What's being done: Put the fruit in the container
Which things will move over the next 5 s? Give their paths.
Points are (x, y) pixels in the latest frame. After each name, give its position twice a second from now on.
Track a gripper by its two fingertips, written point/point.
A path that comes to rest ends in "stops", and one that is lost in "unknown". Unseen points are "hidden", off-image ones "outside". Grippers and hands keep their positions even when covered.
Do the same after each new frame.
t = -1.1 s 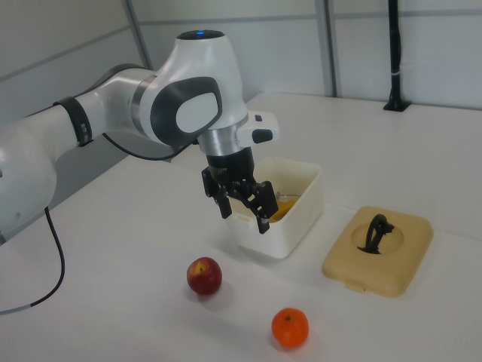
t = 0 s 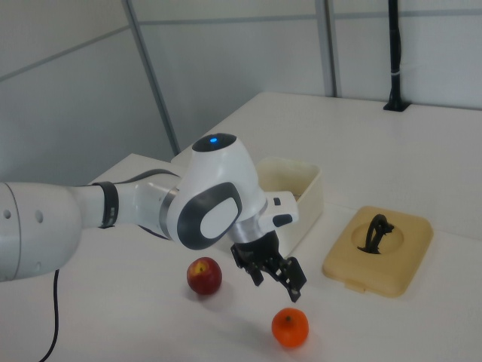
orange: (290, 327) (291, 328) (293, 330) (293, 324) (280, 266) (266, 208) (270, 206) (280, 223) stops
red apple: (204, 276) (204, 276) (204, 276) (204, 276) (204, 276) (204, 276) (204, 276) (204, 276) (204, 276) (205, 272) (212, 242)
gripper: (296, 297)/(262, 283) (315, 319)/(281, 306) (313, 330)/(281, 318) (311, 335)/(286, 325) (294, 256)/(272, 241) (268, 200)/(254, 181) (263, 205)/(253, 184) (247, 207)/(231, 190) (217, 249)/(194, 237) (213, 277)/(191, 267) (219, 279)/(200, 269)

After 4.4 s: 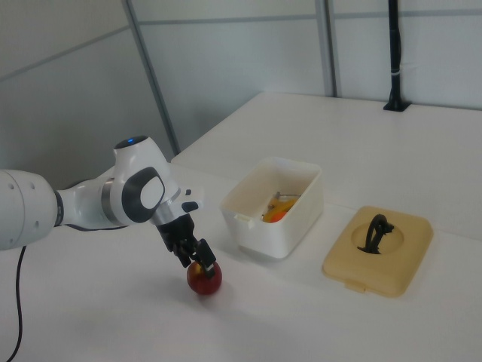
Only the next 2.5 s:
red apple: (204, 276) (211, 246) (218, 216) (229, 218) (241, 219) (247, 220)
gripper: (211, 275)/(189, 265) (219, 282)/(200, 272) (228, 226)/(210, 213) (251, 202)/(239, 182) (260, 198)/(248, 175) (258, 228)/(232, 214)

